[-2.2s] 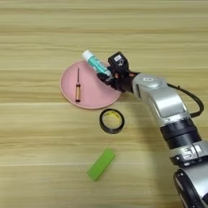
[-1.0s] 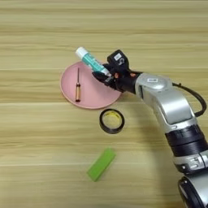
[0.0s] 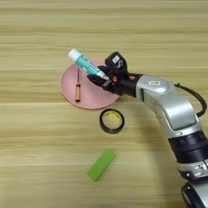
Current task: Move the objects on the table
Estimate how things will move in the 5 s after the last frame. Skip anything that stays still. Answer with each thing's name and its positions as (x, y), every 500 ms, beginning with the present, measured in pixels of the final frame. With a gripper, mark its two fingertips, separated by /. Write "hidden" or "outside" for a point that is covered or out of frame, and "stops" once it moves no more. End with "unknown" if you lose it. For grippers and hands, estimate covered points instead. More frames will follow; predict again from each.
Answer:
teal and white glue stick: (86, 64) (83, 70) (80, 77) (76, 87) (75, 101) (73, 110) (72, 119) (72, 126) (73, 129) (74, 133) (75, 135)
robot gripper: (87, 76)/(97, 67) (84, 82)/(93, 72) (81, 90)/(90, 78) (80, 100)/(87, 87) (79, 113)/(85, 99) (78, 122)/(84, 107) (77, 130)/(82, 115) (78, 136)/(82, 121) (79, 140)/(83, 124) (79, 143)/(83, 128) (81, 145)/(84, 130)

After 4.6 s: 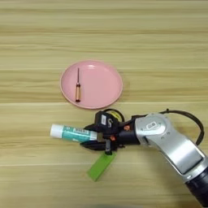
teal and white glue stick: (74, 134) (75, 135) (76, 137) stops
robot gripper: (80, 144)/(83, 129) (81, 145)/(84, 130) (82, 147)/(86, 132) (82, 148)/(85, 133) (81, 149)/(84, 133) (81, 153)/(84, 130) (79, 154)/(84, 123) (76, 148)/(83, 115) (73, 140)/(81, 108) (70, 130)/(81, 100) (69, 117)/(82, 89)

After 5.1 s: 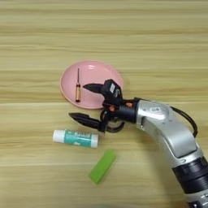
robot gripper: (68, 114)/(83, 86) (72, 96)/(89, 74) (75, 79)/(96, 62) (81, 68)/(103, 54) (84, 68)/(106, 55) (86, 72)/(108, 59) (86, 83)/(108, 69) (86, 87)/(107, 73) (86, 89)/(107, 75) (86, 92)/(105, 76) (86, 94)/(105, 77)

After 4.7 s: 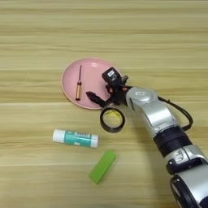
pink plate: (93, 84) (94, 84) (96, 85) (100, 87) (104, 89) (109, 91) (114, 92) (118, 95) (120, 97) (122, 99) (124, 102)
small screwdriver: (79, 84) (80, 84) (82, 85) (86, 87) (90, 88) (95, 90) (100, 91) (103, 93) (106, 95) (108, 97) (110, 100)
black tape roll: (112, 120) (113, 121) (114, 122) (116, 125) (116, 127) (117, 130) (118, 132) (118, 135) (118, 138) (118, 140) (118, 143)
robot gripper: (86, 93)/(105, 77) (86, 94)/(105, 78) (88, 96)/(106, 79) (92, 98)/(109, 80) (96, 100)/(114, 81) (101, 101)/(119, 82) (106, 103)/(125, 84) (111, 106)/(128, 87) (114, 110)/(130, 91) (116, 112)/(132, 93) (119, 115)/(133, 96)

